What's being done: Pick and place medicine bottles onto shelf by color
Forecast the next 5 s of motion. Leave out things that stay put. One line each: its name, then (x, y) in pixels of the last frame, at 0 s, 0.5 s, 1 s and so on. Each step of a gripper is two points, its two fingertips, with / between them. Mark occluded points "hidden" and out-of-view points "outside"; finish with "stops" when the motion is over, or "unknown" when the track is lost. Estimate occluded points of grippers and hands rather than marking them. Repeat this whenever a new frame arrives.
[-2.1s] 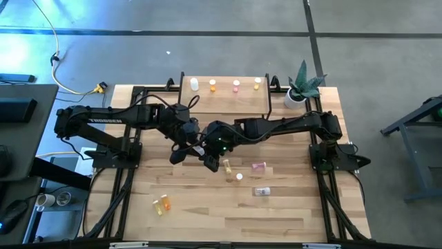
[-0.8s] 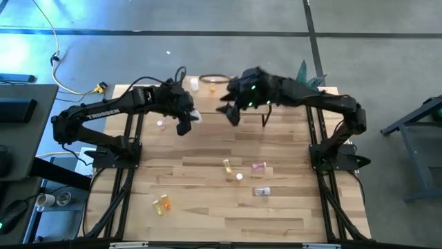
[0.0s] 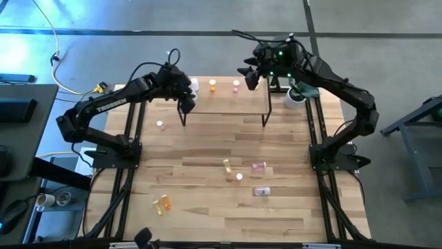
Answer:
robot's left gripper: (192, 91)/(194, 96) (193, 93)/(196, 98) (193, 93)/(197, 98) (193, 93)/(196, 98) (193, 90)/(198, 97) (192, 87)/(197, 95) (183, 80)/(188, 88) (181, 101)/(183, 109) (180, 119)/(181, 127) stops
robot's right gripper: (238, 70)/(244, 62) (239, 67)/(245, 60) (239, 67)/(245, 60) (239, 67)/(245, 60) (239, 68)/(246, 61) (241, 71)/(247, 64) (244, 85)/(250, 78) (239, 119)/(244, 112) (239, 156)/(244, 148) (240, 177)/(243, 167) (239, 179)/(241, 169)

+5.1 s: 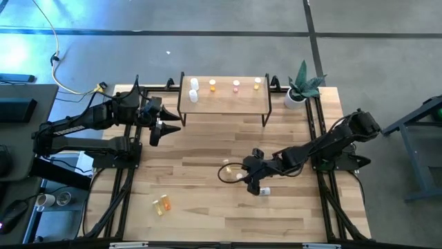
orange bottle with white cap: (239, 178) (239, 178) (239, 178) (240, 178) (231, 169) (220, 131) (221, 95) (218, 81) (213, 94) (211, 98) (211, 98)
robot's left gripper: (181, 120)/(181, 129) (180, 118)/(181, 127) (180, 117)/(181, 125) (180, 117)/(181, 125) (179, 112)/(181, 120) (177, 108)/(180, 116) (180, 105)/(184, 113) (177, 101)/(182, 108) stops
robot's right gripper: (240, 179)/(241, 169) (237, 181)/(238, 171) (237, 181)/(238, 172) (237, 179)/(237, 175) (229, 171)/(230, 166) (216, 132)/(218, 128) (219, 84)/(222, 80) (212, 82)/(214, 78) (210, 98)/(211, 94) stops

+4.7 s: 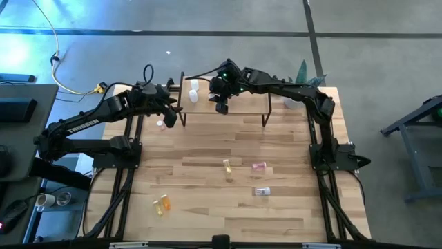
robot's left gripper: (177, 101)/(182, 108) (177, 101)/(182, 108) (177, 101)/(182, 108) (177, 101)/(182, 108) (171, 105)/(176, 112) (159, 115)/(164, 122) (163, 125)/(169, 130) (160, 128)/(167, 130) (157, 130)/(165, 133) stops
robot's right gripper: (210, 100)/(210, 96) (212, 102)/(213, 96) (212, 101)/(212, 96) (214, 100)/(215, 95) (217, 98)/(218, 93) (218, 94)/(221, 89) (216, 90)/(219, 85) (213, 102)/(215, 96) stops

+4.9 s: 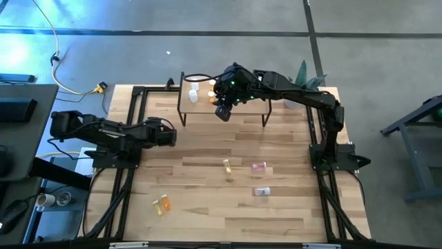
pink bottle with white cap: hidden hidden hidden hidden hidden hidden (150, 99) (157, 100) (172, 107) (187, 119) (192, 123)
robot's left gripper: (156, 129)/(165, 130) (158, 126)/(167, 127) (158, 125)/(165, 126) (160, 125)/(164, 126) (161, 130)/(164, 131) (157, 123)/(160, 124) (151, 103)/(155, 105) (164, 96)/(167, 100) (181, 107)/(182, 111) (195, 123)/(195, 128) (199, 123)/(199, 128)
robot's right gripper: (213, 104)/(216, 98) (213, 104)/(216, 98) (214, 104)/(216, 98) (214, 104)/(216, 99) (214, 104)/(216, 99) (214, 104)/(217, 99) (214, 105)/(216, 99) (207, 104)/(209, 98) (200, 99)/(200, 92) (199, 109)/(198, 102) (196, 123)/(194, 112)

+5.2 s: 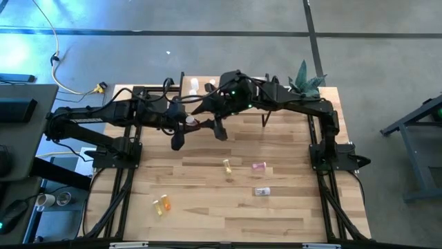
pink bottle with white cap: (192, 122) (193, 119) (193, 117) (193, 117) (194, 117) (194, 115) (195, 113) (196, 112) (196, 111) (197, 110) (201, 112)
robot's left gripper: (199, 124)/(200, 128) (202, 120)/(202, 125) (203, 117)/(203, 122) (202, 117)/(203, 122) (202, 117)/(203, 123) (202, 115)/(203, 120) (199, 113)/(200, 118) (199, 113)/(200, 118) (199, 112)/(200, 117) (197, 112)/(198, 117) (201, 115)/(202, 120)
robot's right gripper: (194, 125)/(192, 115) (191, 125)/(191, 114) (190, 122)/(190, 113) (190, 121)/(190, 115) (190, 120)/(190, 115) (192, 118)/(192, 113) (194, 116)/(194, 111) (196, 116)/(196, 110) (197, 117)/(198, 109) (198, 107)/(198, 95) (199, 115)/(198, 103)

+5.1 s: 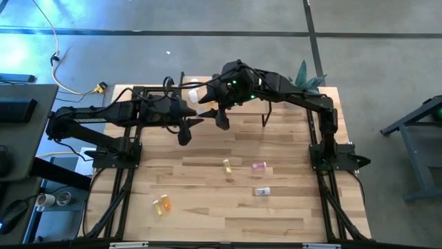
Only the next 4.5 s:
pink bottle with white cap: (202, 112) (204, 112) (207, 112) (207, 112) (208, 109) (217, 101) (236, 83) (244, 82) (245, 92) (249, 95)
robot's left gripper: (202, 115)/(203, 120) (206, 114)/(207, 119) (208, 114)/(209, 119) (208, 114)/(209, 119) (208, 113)/(209, 119) (204, 106)/(208, 116) (199, 97)/(203, 107) (197, 92)/(202, 102) (195, 87)/(201, 96) (195, 85)/(200, 94)
robot's right gripper: (200, 116)/(199, 104) (200, 116)/(199, 104) (202, 116)/(202, 107) (203, 115)/(203, 109) (203, 114)/(203, 109) (213, 101)/(213, 96) (239, 73)/(241, 68) (238, 86)/(239, 82) (244, 93)/(245, 89) (248, 98)/(249, 93)

